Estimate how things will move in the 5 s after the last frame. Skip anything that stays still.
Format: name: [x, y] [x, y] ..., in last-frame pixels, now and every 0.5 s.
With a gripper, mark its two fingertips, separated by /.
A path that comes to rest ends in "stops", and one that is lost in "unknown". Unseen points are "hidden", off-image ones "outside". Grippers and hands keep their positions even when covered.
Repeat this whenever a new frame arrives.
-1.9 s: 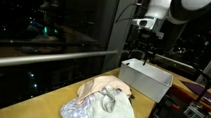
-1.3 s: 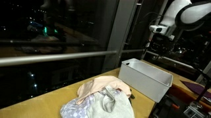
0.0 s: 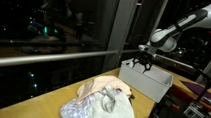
pink shirt with orange print: hidden hidden hidden hidden hidden [142, 75] [147, 65] [146, 48] [141, 37] [117, 43] [103, 54]
gripper: [133, 68]/[142, 74] [134, 78]/[143, 82] [134, 81]/[142, 86] [135, 81]/[138, 83] [138, 81]/[138, 81] [146, 68]/[147, 68] [155, 47]/[155, 47] [158, 23]/[158, 23] outside outside [117, 14]/[118, 14]

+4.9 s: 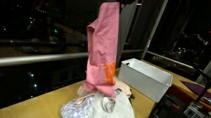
pink shirt with orange print: [103, 53] [103, 61] [105, 77] [101, 87] [101, 88] [101, 88] [101, 88] [101, 88] [101, 88] [100, 96] [103, 103]
peach shirt: [102, 87] [102, 87] [102, 88] [102, 88] [102, 88] [102, 88] [102, 88] [102, 88] [102, 88] [101, 92] [102, 97]
small grey cloth: [108, 101] [108, 102] [108, 103] [108, 103] [108, 103] [108, 103] [108, 103] [108, 103] [108, 103] [109, 110] [112, 116]
lilac checkered garment: [87, 106] [87, 106] [87, 106] [87, 106] [87, 106] [87, 106] [87, 106] [87, 106] [87, 106] [86, 108] [90, 111]
off-white towel: [111, 108] [111, 108] [111, 108] [111, 108] [111, 108] [111, 108] [111, 108] [111, 108] [111, 108] [114, 110] [120, 113]
gripper: [118, 13]/[118, 13] [123, 25]/[124, 25] [128, 48]/[130, 48] [126, 48]/[137, 51] [127, 40]/[143, 44] [127, 41]/[143, 45] [124, 45]/[139, 50] [113, 59]/[127, 66] [103, 74]/[117, 81] [93, 89]/[107, 96] [99, 112]/[114, 115]

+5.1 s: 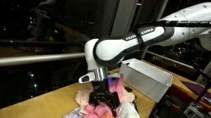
pink shirt with orange print: [104, 104] [102, 100] [104, 89] [118, 72] [139, 53] [160, 34] [174, 22] [173, 22] [160, 34] hidden hidden
peach shirt: [103, 98] [102, 97] [103, 93] [113, 85] [131, 77] [148, 68] [158, 59] [159, 57] [151, 64] hidden hidden
small grey cloth: [114, 116] [112, 111] [113, 100] [126, 84] [146, 65] [166, 46] [179, 34] [177, 33] [163, 48] hidden hidden
lilac checkered garment: [92, 112] [93, 111] [94, 108] [94, 106] [95, 104] [96, 103] stops
off-white towel: [121, 114] [120, 113] [118, 111] [117, 111] stops
gripper: [100, 113]/[115, 116] [99, 108]/[105, 110] [102, 92]/[104, 93] [118, 65]/[120, 66] [143, 43]/[145, 43] [164, 31]/[167, 31] [176, 22]/[179, 22] [175, 20]/[177, 20] [163, 30]/[167, 30] [157, 29]/[167, 30] [139, 29]/[154, 30]

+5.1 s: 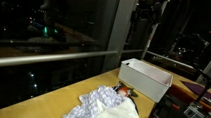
lilac checkered garment: [96, 103] [96, 103] [96, 103] [96, 103] [95, 104] [95, 105] [96, 102] [98, 100] [103, 91] [118, 73] [138, 56]
off-white towel: [117, 111] [117, 111] [117, 111] [117, 111] [117, 111] [118, 110] [119, 107] [119, 104] [122, 96] [138, 72] [156, 51]
red and green plush toy: [125, 91] [125, 91] [125, 91] [125, 91] [125, 91] [126, 91] [129, 90] [131, 89] stops
gripper: [135, 31]/[150, 33] [106, 60]/[120, 65] [91, 93]/[106, 102] [99, 95]/[114, 102] [102, 99]/[115, 106] [101, 107]/[113, 115] [105, 108]/[112, 114] [111, 98]/[112, 99] [124, 76]/[126, 77] [142, 53]/[143, 53] [159, 31]/[161, 31]

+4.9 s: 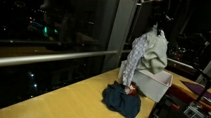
lilac checkered garment: [136, 56] [142, 54] [139, 58] [150, 49] [152, 46] [146, 49] [145, 54] [144, 59] [147, 76] stops
off-white towel: [154, 52] [159, 48] [156, 52] [166, 43] [168, 39] [163, 43] [160, 52] [157, 60] hidden hidden hidden
gripper: [157, 34]/[158, 34] [163, 33]/[164, 33] [160, 38]/[161, 38] [171, 28]/[172, 29] [174, 22]/[175, 22] [165, 27]/[166, 27] [161, 36]/[162, 37] [160, 39]/[163, 40] [154, 39]/[162, 41] [136, 45]/[147, 50] [126, 65]/[138, 71]

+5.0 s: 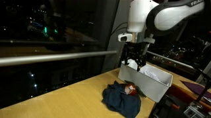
navy blue garment: [122, 100] [122, 100] [122, 100] [122, 100] [122, 101] [123, 100] [120, 97] [120, 91] [132, 72] [148, 57] [156, 54]
red and green plush toy: [133, 89] [133, 89] [133, 90] [133, 90] [133, 92] [133, 91] [132, 89] [133, 79] [146, 56] [163, 41] [171, 38]
gripper: [126, 65]/[138, 71] [126, 78]/[137, 84] [127, 84]/[139, 90] [126, 89]/[137, 95] [124, 94]/[134, 100] [125, 94]/[134, 99] [125, 92]/[129, 95] [128, 84]/[129, 85] [140, 57]/[141, 58] [157, 42]/[158, 42] [165, 40]/[166, 41]

